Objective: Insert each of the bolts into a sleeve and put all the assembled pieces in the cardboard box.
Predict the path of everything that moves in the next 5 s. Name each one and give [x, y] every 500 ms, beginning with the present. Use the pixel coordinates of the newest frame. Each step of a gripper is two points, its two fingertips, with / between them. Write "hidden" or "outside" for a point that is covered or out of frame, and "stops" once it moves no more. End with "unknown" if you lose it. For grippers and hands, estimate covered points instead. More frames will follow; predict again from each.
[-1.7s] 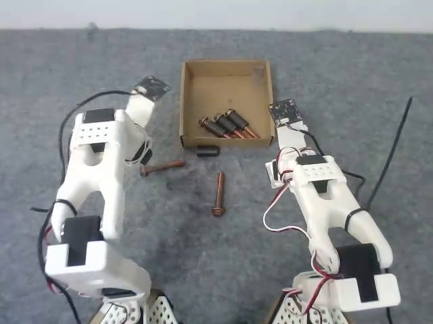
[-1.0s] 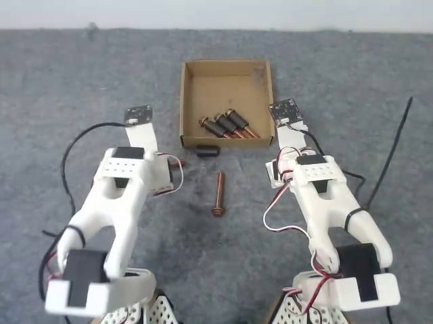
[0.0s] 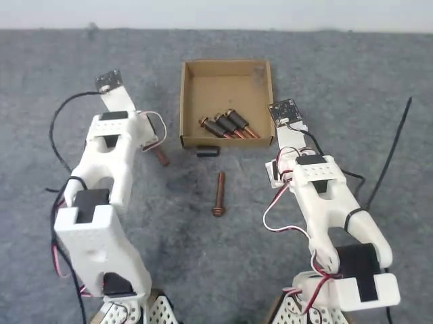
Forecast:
copper bolt: [154, 148] [155, 148] [155, 147] [153, 147] [152, 152] [152, 162] [144, 173] [141, 175] stops
left gripper: [142, 144]/[150, 140] [142, 143]/[154, 136] [143, 142]/[157, 134] [145, 141]/[153, 137] [146, 144]/[154, 142] [147, 153]/[155, 153] [139, 164]/[147, 163] [135, 166]/[144, 165] stops
right gripper: [280, 174]/[293, 171] [280, 174]/[293, 171] [280, 174]/[293, 171] [280, 174]/[293, 171] [280, 175]/[293, 172] [274, 168]/[287, 165] [251, 146]/[263, 142] [233, 124]/[246, 119] [229, 115]/[242, 111] [231, 110]/[244, 106] [238, 115]/[252, 113]

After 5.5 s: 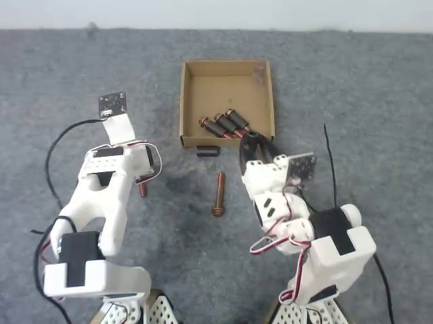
copper bolt: [141, 175] [141, 173] [143, 161] [170, 127] [198, 93] [235, 108] [246, 124] [245, 127] [242, 129] [242, 144] [242, 149]
black sleeve: [253, 140] [258, 152] [256, 154] [251, 156] [245, 158] [244, 159] hidden hidden hidden hidden hidden
left gripper: [135, 166]/[143, 165] [135, 164]/[143, 162] [137, 152]/[145, 150] [165, 118]/[174, 118] [193, 84]/[203, 85] [230, 100]/[239, 102] [241, 115]/[251, 118] [240, 118]/[251, 121] [237, 120]/[248, 124] [237, 136]/[247, 140] [237, 142]/[247, 145]
right gripper: [246, 137]/[260, 136] [251, 150]/[265, 148] [249, 152]/[264, 151] [243, 154]/[258, 152] [238, 157]/[253, 154] stops

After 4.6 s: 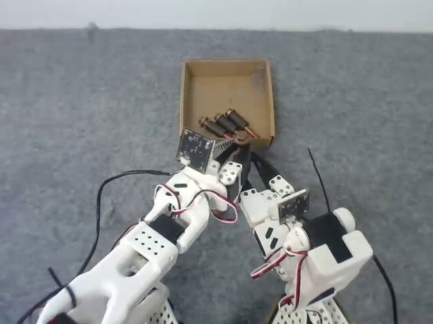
copper bolt: [242, 147] [241, 151] [241, 157] [250, 159] [251, 159] [253, 159] [253, 159] [265, 151] [268, 130] [270, 112] [263, 96]
black sleeve: hidden hidden [242, 160] [250, 161] [251, 160] [253, 159] [253, 159] [265, 150] [268, 128] [270, 110] [263, 93]
left gripper: [237, 140]/[247, 144] [236, 143]/[246, 147] [234, 149]/[245, 154] [229, 149]/[248, 158] [214, 145]/[237, 153] [199, 142]/[226, 149] [143, 151]/[170, 148] [120, 178]/[146, 170] [121, 183]/[147, 176] [124, 183]/[144, 179] [124, 183]/[132, 183]
right gripper: [235, 157]/[250, 153] [235, 157]/[250, 154] [236, 158]/[250, 155] [243, 156]/[259, 153] [244, 156]/[260, 153] [245, 155]/[262, 152] [246, 155]/[262, 152] [258, 146]/[274, 143] [260, 125]/[276, 123] [263, 107]/[277, 106] [256, 90]/[270, 89]

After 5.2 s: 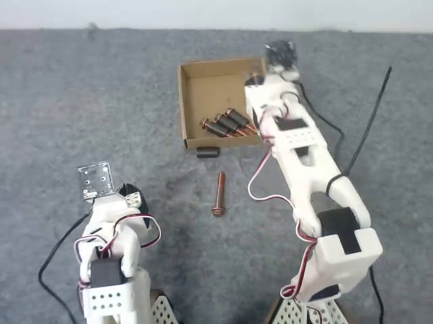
copper bolt: [257, 88] hidden hidden hidden hidden [255, 115] [255, 115] [254, 115] [254, 115] [254, 114] hidden
black sleeve: [256, 84] hidden hidden hidden hidden [253, 110] [253, 110] [253, 110] [253, 110] [253, 109] hidden
right gripper: [250, 82]/[264, 80] [245, 106]/[258, 101] [246, 113]/[258, 109] [242, 113]/[260, 105] [223, 140]/[235, 127] [210, 154]/[216, 138] [206, 159]/[210, 142] [206, 159]/[209, 143] [205, 159]/[207, 143] [211, 156]/[214, 146] [242, 160]/[248, 153]

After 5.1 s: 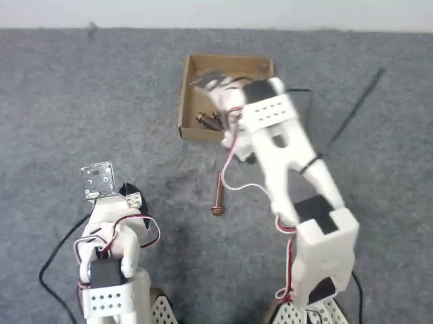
copper bolt: [219, 194] [219, 194] [219, 194] [219, 194] [219, 194] [219, 194] [219, 194] [217, 193] [216, 192] hidden [248, 215]
left gripper: [123, 183]/[127, 183] [123, 183]/[127, 183] [123, 183]/[127, 183] [127, 181]/[131, 181] [147, 174]/[152, 174] [177, 173]/[185, 174] [205, 186]/[220, 188] [212, 187]/[225, 189] [214, 184]/[222, 186] [233, 192]/[235, 198] [240, 199]/[244, 209]
right gripper: [248, 161]/[255, 154] [276, 185]/[287, 179] [306, 207]/[319, 205] [334, 224]/[347, 226] [340, 228]/[353, 229] stops

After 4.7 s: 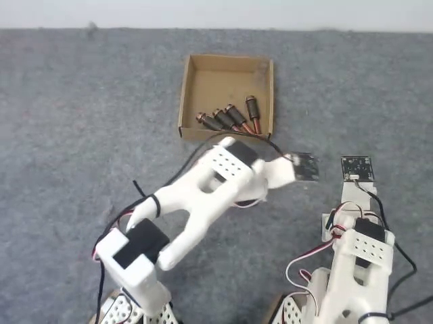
copper bolt: hidden [248, 215] hidden [248, 215] [248, 215] [247, 212] [245, 202] [245, 196] [246, 196] [244, 196] [239, 197]
left gripper: [242, 195]/[242, 203] [239, 202]/[246, 213] [235, 219]/[244, 230] [228, 219]/[241, 227] [227, 218]/[239, 226] [229, 212]/[238, 219] [232, 197]/[240, 199] [229, 184]/[242, 185] [232, 195]/[248, 195] [235, 195]/[247, 196] [233, 194]/[243, 195]

